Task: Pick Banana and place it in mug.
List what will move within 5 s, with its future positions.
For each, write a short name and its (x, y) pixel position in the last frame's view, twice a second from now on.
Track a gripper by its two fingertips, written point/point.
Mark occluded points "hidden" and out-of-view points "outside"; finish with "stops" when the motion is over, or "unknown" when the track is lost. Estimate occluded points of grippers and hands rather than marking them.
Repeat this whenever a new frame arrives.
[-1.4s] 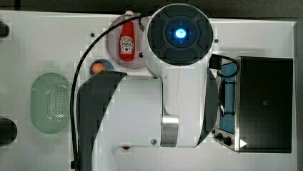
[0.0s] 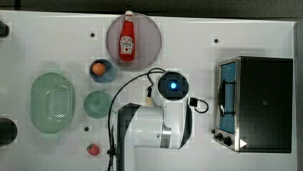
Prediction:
peeled yellow banana: (158, 102) (158, 102) hidden hidden hidden (167, 101) (149, 92) (105, 99) (86, 107) (98, 107) hidden
gripper: (168, 116)/(155, 97) (168, 111)/(156, 95) (167, 112)/(156, 97) (158, 106)/(152, 98) (162, 105)/(157, 98) (173, 106)/(167, 97) (156, 104)/(148, 94) (103, 118)/(96, 110) (78, 118)/(73, 110) (94, 117)/(90, 108) (98, 112)/(90, 93)

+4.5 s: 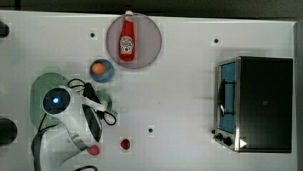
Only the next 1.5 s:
gripper: (93, 117)/(89, 109) (98, 113)/(90, 94) (94, 116)/(86, 97) (113, 104)/(100, 79)

